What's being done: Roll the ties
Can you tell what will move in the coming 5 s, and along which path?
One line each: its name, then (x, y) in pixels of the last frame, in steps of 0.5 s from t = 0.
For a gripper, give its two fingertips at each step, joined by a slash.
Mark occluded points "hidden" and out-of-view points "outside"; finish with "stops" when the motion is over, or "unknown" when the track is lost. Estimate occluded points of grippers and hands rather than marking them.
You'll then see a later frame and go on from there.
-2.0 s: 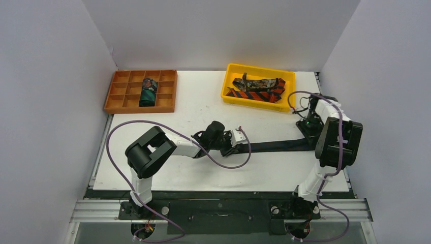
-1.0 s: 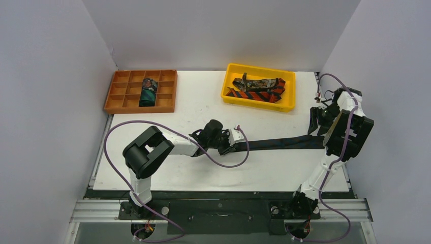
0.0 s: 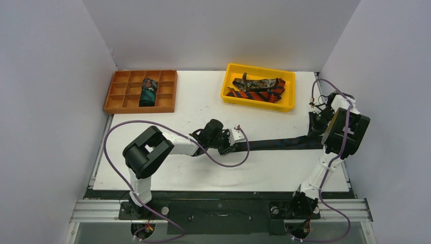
robot's right gripper: (308, 138)/(309, 139) (313, 141)/(314, 141) (313, 142)/(314, 142) (312, 134)/(313, 134) (311, 137)/(314, 137) (302, 120)/(314, 120) (247, 145)/(251, 146) (238, 145)/(243, 147) (242, 147)/(246, 149) (249, 149)/(253, 150) (240, 148)/(244, 150)

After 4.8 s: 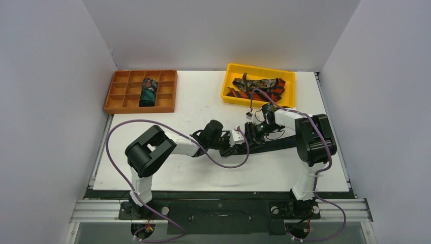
robot's left gripper: (236, 149)/(237, 153) (236, 149)/(237, 153) (233, 148)/(235, 158) (226, 148)/(230, 158) (232, 148)/(234, 155) (237, 146)/(238, 153) (240, 146)/(242, 153) (242, 147)/(243, 151) (241, 147)/(242, 152) (241, 146)/(242, 153) (238, 144)/(240, 155)
robot's right gripper: (241, 149)/(245, 150) (240, 149)/(242, 150) (241, 150)/(242, 150) (241, 150)/(242, 150) (241, 150)/(242, 150) (241, 150)/(242, 150) (241, 150)/(242, 150) (243, 148)/(245, 148) (243, 143)/(248, 144) (246, 146)/(247, 146) (250, 148)/(251, 149)

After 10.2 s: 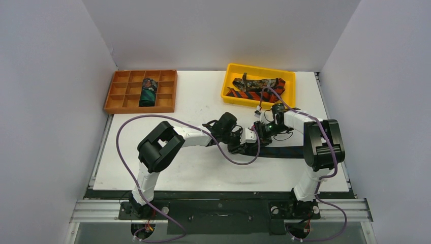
dark navy tie: (279, 152) (278, 154) (276, 153) (274, 151) (272, 150) stops

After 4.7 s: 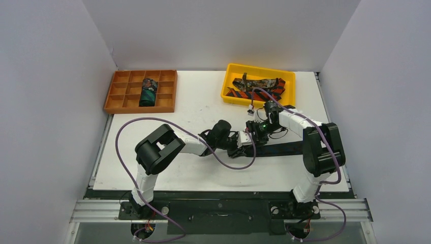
robot's right gripper: (244, 148)/(249, 148) (257, 150)/(258, 150) (257, 152)/(258, 152) (244, 153)/(245, 153) (243, 153)/(244, 153) (250, 145)/(255, 146) (246, 148)/(247, 149) (248, 149)/(250, 149) (257, 152)/(258, 152) (256, 152)/(257, 152) (253, 153)/(255, 153)

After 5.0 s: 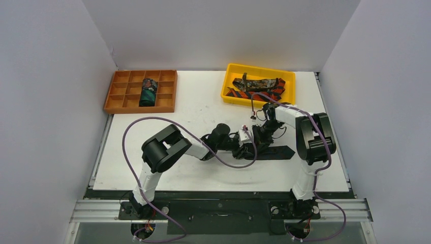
dark navy tie: (265, 152) (262, 152) (260, 151) (258, 149) (259, 148) (259, 149) (260, 149) (259, 150) (258, 151) stops
robot's left gripper: (251, 148)/(252, 154) (248, 146)/(249, 152) (246, 144)/(247, 150) (243, 147)/(244, 153) (244, 146)/(244, 152) (244, 145)/(244, 152) (232, 134)/(240, 150) (239, 136)/(243, 155) (247, 141)/(248, 158) (247, 149)/(248, 155) (247, 148)/(248, 154)
robot's right gripper: (253, 153)/(255, 153) (258, 153)/(259, 153) (257, 155)/(258, 155) (253, 152)/(255, 153) (248, 141)/(255, 143) (248, 146)/(249, 147) (253, 149)/(254, 150) (256, 153)/(258, 153) (251, 156)/(252, 156) (250, 155)/(254, 155) (249, 148)/(255, 149)

